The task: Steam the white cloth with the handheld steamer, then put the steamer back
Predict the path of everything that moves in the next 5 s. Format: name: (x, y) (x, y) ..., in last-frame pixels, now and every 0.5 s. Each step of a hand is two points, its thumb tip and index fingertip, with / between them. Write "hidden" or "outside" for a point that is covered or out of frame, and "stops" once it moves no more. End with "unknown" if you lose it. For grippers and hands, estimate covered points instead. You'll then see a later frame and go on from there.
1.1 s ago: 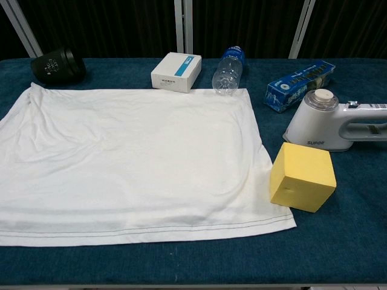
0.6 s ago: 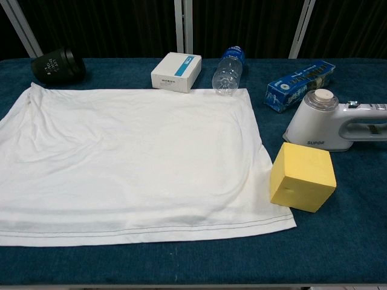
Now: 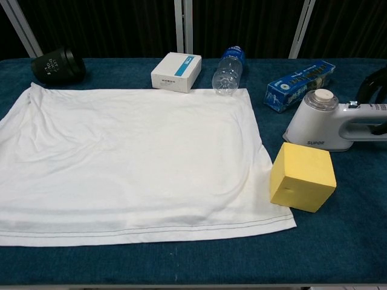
white handheld steamer: (340, 122) (340, 122) (340, 122) (340, 123) (337, 121) (329, 108) (292, 97) (238, 91) (204, 121) (218, 111) (215, 107)
left robot hand: outside outside outside outside outside outside outside (57, 166)/(88, 124) (67, 169)/(92, 136) (67, 169)/(91, 136) (65, 166)/(90, 132)
right robot hand: (371, 132)/(357, 104) (355, 137)/(347, 104) (354, 144)/(349, 108) (352, 149)/(352, 116) (347, 147)/(350, 115) (342, 126)/(339, 103) (306, 109)/(301, 92) (251, 101)/(247, 85) (225, 127)/(209, 112) (236, 118)/(221, 101) (235, 114)/(218, 98)

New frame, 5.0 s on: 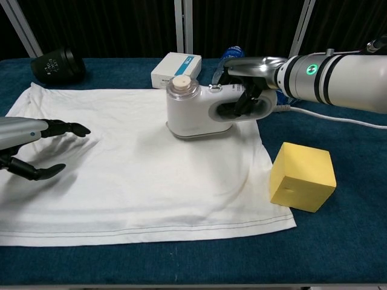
white handheld steamer: (215, 107) (201, 115) (216, 95) (204, 117) (221, 130) (219, 119) (209, 135) (248, 97) (333, 110) (342, 129) (340, 129)
left robot hand: (65, 166)/(90, 132) (65, 167)/(90, 134) (65, 167)/(90, 134) (63, 167)/(88, 134) (67, 169)/(93, 136) (69, 169)/(94, 135) (69, 169)/(94, 135) (63, 155)/(88, 121) (20, 130)/(39, 92) (0, 124)/(10, 83) outside
right robot hand: (235, 114)/(218, 98) (220, 123)/(204, 106) (233, 104)/(219, 89) (224, 126)/(207, 110) (247, 136)/(224, 119) (242, 127)/(222, 109) (235, 142)/(212, 126) (268, 110)/(254, 91) (357, 126)/(345, 106) (368, 147)/(354, 108) (383, 149)/(354, 86)

